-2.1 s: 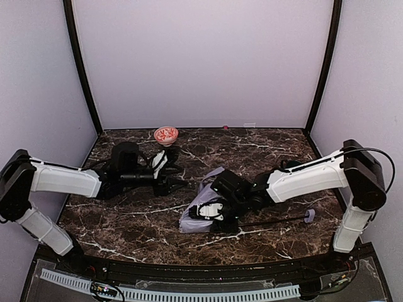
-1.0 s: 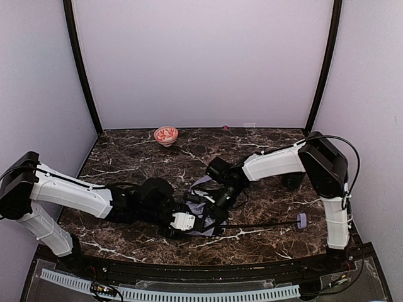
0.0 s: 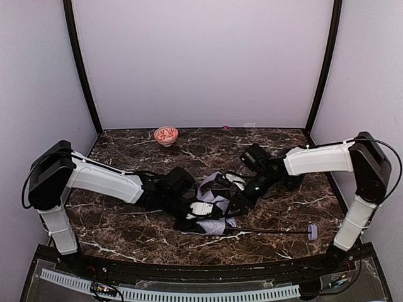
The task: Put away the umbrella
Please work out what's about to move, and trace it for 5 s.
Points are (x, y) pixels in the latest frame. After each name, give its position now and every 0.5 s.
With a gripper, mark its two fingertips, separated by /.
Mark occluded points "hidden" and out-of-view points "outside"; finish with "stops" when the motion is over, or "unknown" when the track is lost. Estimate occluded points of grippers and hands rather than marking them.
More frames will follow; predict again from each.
lavender folding umbrella: (237, 221) (237, 221) (237, 220) (236, 218) (231, 218) (225, 218) (226, 217) (229, 218) (237, 217) stops
left gripper: (223, 213)/(205, 232) (224, 202)/(206, 228) (225, 198)/(206, 226) (225, 197)/(205, 225) (203, 191)/(194, 214) (178, 185)/(181, 204) (197, 208)/(194, 226) (212, 219)/(206, 231) (223, 213)/(213, 227) (224, 203)/(208, 225) (221, 193)/(208, 220)
right gripper: (222, 189)/(227, 216) (219, 196)/(226, 222) (208, 217)/(218, 236) (200, 221)/(213, 239) (193, 214)/(208, 234) (186, 204)/(203, 228) (192, 197)/(205, 226) (195, 197)/(210, 226) (208, 187)/(221, 216) (224, 174)/(228, 207) (220, 199)/(223, 221)

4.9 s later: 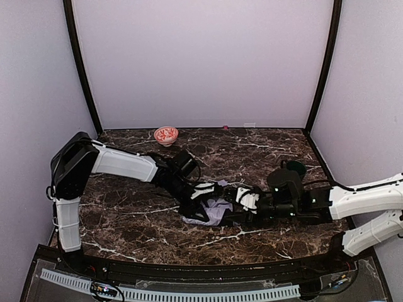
lavender folding umbrella: (238, 215) (237, 217) (235, 218) (233, 218) (230, 215) (227, 216) (227, 220) (230, 223) stops
left gripper: (222, 193)/(208, 220) (221, 192)/(206, 220) (216, 191)/(201, 218) (205, 191)/(193, 218) (182, 197)/(181, 224) (195, 210)/(189, 233) (212, 215)/(208, 229) (220, 216)/(215, 229) stops
right gripper: (224, 193)/(225, 218) (206, 215)/(217, 232) (199, 219)/(214, 235) (194, 216)/(212, 232) (190, 203)/(208, 225) (190, 190)/(200, 223) (191, 190)/(208, 220) (206, 173)/(220, 208) (214, 156)/(223, 187) (194, 179)/(209, 202) (195, 170)/(210, 192)

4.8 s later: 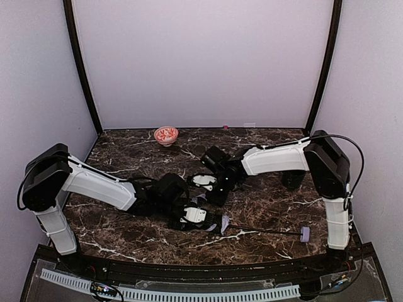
left gripper: (220, 218)/(215, 230) (220, 218)/(215, 230) (223, 218)/(217, 230) (227, 213)/(212, 228) (226, 211)/(209, 228) (223, 208)/(205, 228) (210, 195)/(201, 217) (202, 185)/(200, 207) (216, 191)/(204, 212) (213, 193)/(204, 208) (205, 195)/(200, 203)
right gripper: (189, 181)/(205, 201) (207, 146)/(220, 173) (226, 152)/(232, 184) (232, 200)/(237, 224) (222, 221)/(228, 239) (209, 226)/(218, 240) (202, 228)/(212, 241) (198, 231)/(209, 243) stops

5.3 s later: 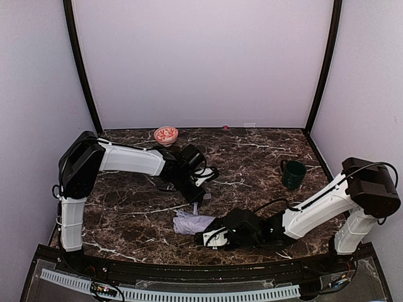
lavender folding umbrella: (232, 229) (231, 228) (225, 218) (226, 217) (230, 219) (232, 220) (232, 220) (232, 220) (232, 220) (236, 226) (237, 226)
left gripper: (203, 195)/(199, 202) (202, 194)/(199, 200) (196, 196)/(193, 200) (204, 210)/(200, 218) (218, 226)/(211, 237) (226, 238)/(219, 250) stops
right gripper: (197, 234)/(209, 245) (196, 232)/(209, 243) (191, 210)/(203, 228) (196, 196)/(208, 222) (203, 190)/(216, 223) (209, 187)/(221, 222) (205, 180)/(220, 213) (196, 181)/(213, 212) (195, 187)/(210, 217) (203, 196)/(219, 228) (203, 200)/(218, 230)

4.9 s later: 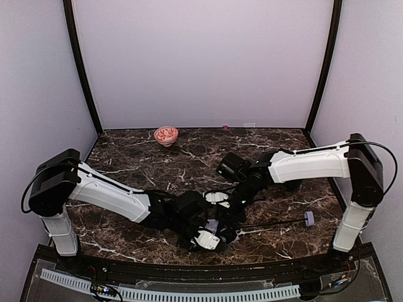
lavender folding umbrella: (237, 226) (237, 226) (238, 225) (242, 220) (245, 215) (245, 220) (244, 224) (244, 226) (246, 228) (241, 230) (238, 230)
left gripper: (226, 240)/(219, 250) (225, 239)/(219, 250) (222, 239)/(216, 248) (204, 226)/(202, 237) (175, 195)/(179, 214) (179, 198)/(174, 209) (191, 206)/(181, 222) (201, 208)/(190, 223) (204, 209)/(195, 213) (217, 199)/(208, 206) (219, 173)/(206, 189)
right gripper: (203, 199)/(219, 230) (202, 202)/(217, 231) (198, 204)/(215, 230) (197, 200)/(216, 224) (202, 198)/(222, 218) (203, 215)/(224, 231) (203, 223)/(225, 238) (204, 226)/(227, 240) (206, 228)/(228, 242) (199, 231)/(223, 243) (194, 229)/(218, 243)

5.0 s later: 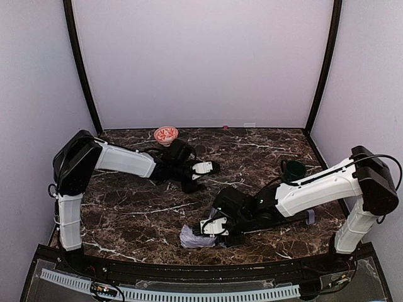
lavender folding umbrella: (238, 230) (238, 229) (239, 228) (240, 229) (243, 228) (243, 229) (243, 230) (243, 230) (241, 230) (239, 223) (239, 218)
left gripper: (219, 171)/(205, 187) (209, 198)/(202, 216) (199, 225)/(198, 244) (217, 229)/(213, 241) (219, 228)/(215, 239) (220, 228)/(216, 239) (220, 228)/(217, 240) (220, 228)/(217, 240) (219, 229)/(215, 242) (219, 218)/(215, 230) (220, 211)/(210, 225)
right gripper: (194, 229)/(218, 243) (197, 222)/(218, 241) (201, 215)/(218, 240) (201, 212)/(220, 238) (204, 199)/(222, 227) (216, 160)/(219, 192) (217, 148)/(214, 181) (198, 186)/(205, 211) (211, 193)/(209, 200) (217, 186)/(216, 190) (223, 184)/(222, 189)

